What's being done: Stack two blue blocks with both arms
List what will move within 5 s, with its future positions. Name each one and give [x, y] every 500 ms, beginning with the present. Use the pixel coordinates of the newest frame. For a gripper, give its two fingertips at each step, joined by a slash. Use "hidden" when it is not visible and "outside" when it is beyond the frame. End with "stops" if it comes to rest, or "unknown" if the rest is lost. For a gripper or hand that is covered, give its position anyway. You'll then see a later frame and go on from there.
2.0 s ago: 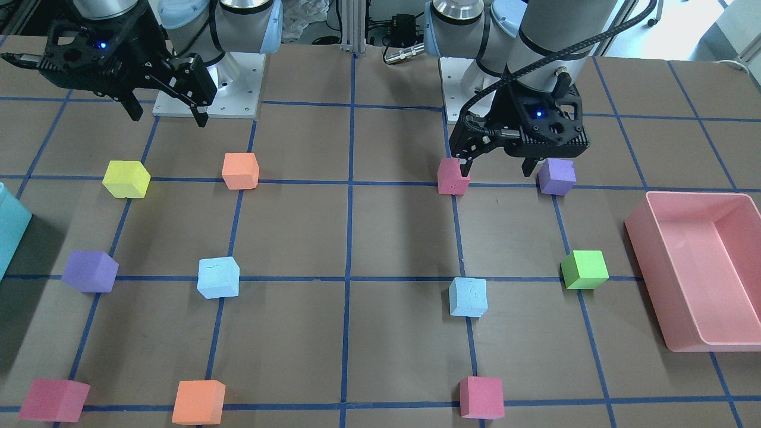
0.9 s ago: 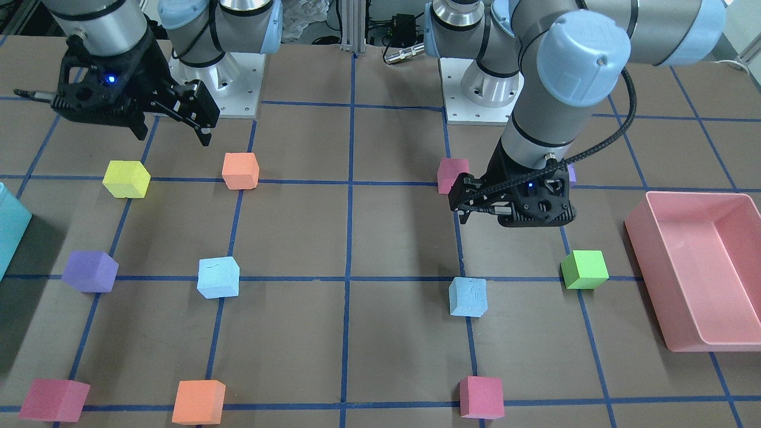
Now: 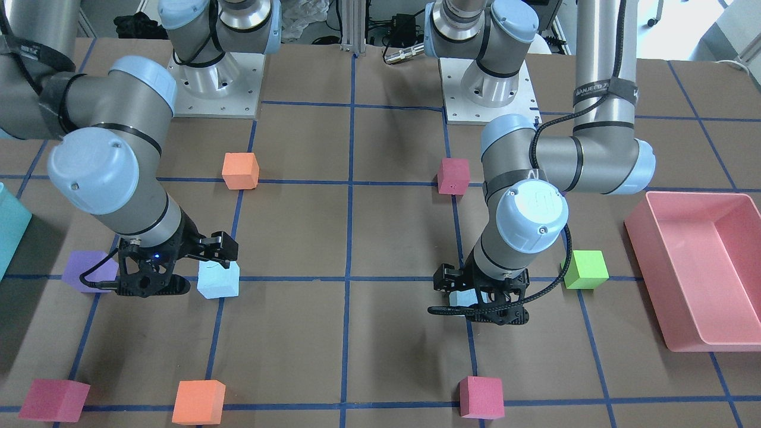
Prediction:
light blue block: [219, 277] [219, 277] [219, 277] [237, 269] [281, 249] [326, 229] [340, 222] [346, 219] stops
light blue block: [468, 297] [468, 297] [468, 297] [468, 297] [468, 297] [468, 297] [469, 294] [469, 291] [470, 285] [469, 275] [427, 249]
robot's left gripper: [493, 297]/[447, 294] [487, 304]/[443, 301] [489, 308]/[450, 306] [481, 311]/[458, 309] [483, 312]/[459, 310] [484, 309]/[459, 308] [484, 310]/[460, 308] [484, 305]/[459, 303] [482, 297]/[457, 296] [483, 286]/[458, 284] [458, 259]/[432, 258]
robot's right gripper: [226, 263]/[175, 264] [237, 277]/[189, 282] [241, 277]/[197, 282] [236, 279]/[207, 283] [270, 269]/[242, 267] [340, 231]/[314, 229] [355, 216]/[332, 214] [357, 215]/[334, 214] [361, 218]/[337, 218] [365, 223]/[324, 222] [315, 226]/[269, 221]

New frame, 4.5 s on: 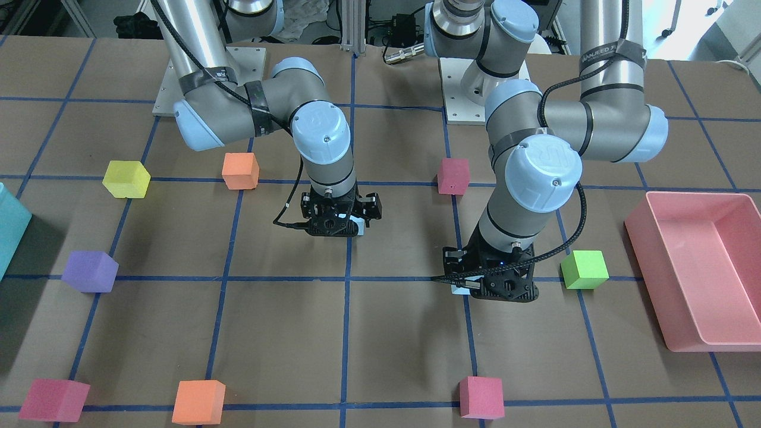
light blue block: [471, 276] [429, 250] [386, 224] [348, 201] stops
robot's left gripper: [483, 287]/[458, 285] [459, 260]/[434, 259] [392, 228]/[368, 227] [364, 208]/[341, 208] [361, 208]/[338, 208] [361, 209]/[338, 208] [359, 216]/[337, 215] [360, 216]/[337, 216] [371, 211]/[328, 211] [397, 211]/[351, 209] [487, 204]/[435, 199]
robot's right gripper: [365, 223]/[325, 221] [318, 226]/[272, 221] [238, 210]/[186, 200] [211, 188]/[155, 177] [211, 176]/[153, 169] [213, 162]/[155, 156] [218, 156]/[161, 151] stops

